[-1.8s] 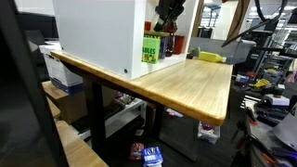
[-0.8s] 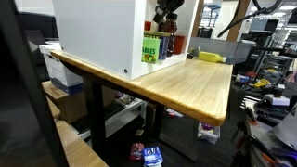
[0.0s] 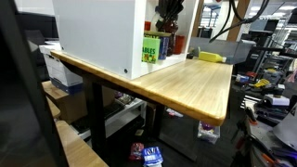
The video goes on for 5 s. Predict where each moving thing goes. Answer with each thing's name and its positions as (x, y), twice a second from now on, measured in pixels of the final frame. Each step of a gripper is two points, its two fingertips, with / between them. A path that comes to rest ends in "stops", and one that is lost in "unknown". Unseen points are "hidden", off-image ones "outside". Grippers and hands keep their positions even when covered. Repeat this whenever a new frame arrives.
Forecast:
gripper: (158, 28)/(158, 28) (157, 36)/(157, 36) (155, 37)/(155, 37) (154, 37)/(154, 37) (155, 37)/(155, 37) (154, 37)/(154, 37) (153, 37)/(152, 37) (151, 37)/(151, 37) (150, 37)/(150, 37) (150, 32)/(150, 32) (159, 35)/(159, 35)

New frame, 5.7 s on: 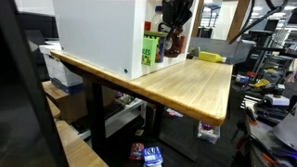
gripper: (166, 40)/(165, 40) (166, 40)/(166, 40) (167, 38)/(167, 38) (176, 36)/(176, 36) (180, 37)/(180, 37) (181, 39)/(181, 39) (177, 43)/(177, 43) (168, 43)/(168, 43) (162, 45)/(162, 45) stops

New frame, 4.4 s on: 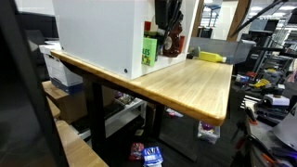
green vegetables box: (146, 51) (146, 51) (146, 51) (146, 51) (146, 51) (146, 51) (146, 51) (145, 50) (142, 50) stops
gripper: (160, 45)/(159, 45) (160, 45)/(160, 45) (164, 44)/(164, 44) (168, 48)/(168, 48) (168, 49)/(168, 49) (162, 50)/(162, 50) (156, 49)/(156, 49) (153, 47)/(153, 47) (149, 46)/(148, 46) (147, 47)/(147, 47) (151, 48)/(150, 48)

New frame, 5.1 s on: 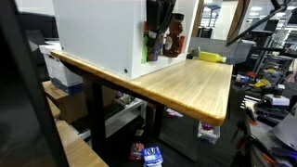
gripper: (151, 48)/(150, 48) (156, 49)/(156, 49) (166, 49)/(166, 49) (165, 41)/(165, 41) (162, 39)/(161, 40) (159, 40)/(159, 40) (159, 41)/(159, 41) (158, 40)/(157, 40) (156, 40)/(156, 40) (153, 40)/(153, 40) (151, 37)/(151, 37)

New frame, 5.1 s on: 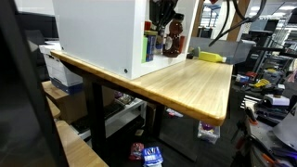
brown honey bear bottle: (173, 37) (174, 37) (199, 53) (226, 69) (233, 73) stops
gripper: (151, 37)/(151, 37) (157, 35)/(157, 35) (174, 30)/(174, 30) (183, 30)/(183, 30) (193, 42)/(193, 42) (202, 46)/(202, 46) (210, 45)/(210, 45) (217, 44)/(219, 43) (223, 45)/(229, 42) (226, 51)/(229, 49) (232, 56)/(234, 56)

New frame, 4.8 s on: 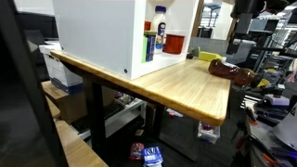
gripper: (229, 55)/(232, 54) (235, 59)/(239, 59) (236, 62)/(240, 62) (232, 64)/(236, 65) (225, 66)/(226, 68) (215, 68)/(214, 73) (202, 68)/(200, 70) (185, 61)/(185, 61) (187, 48)/(187, 48) (218, 45)/(218, 45) (229, 45)/(229, 45)

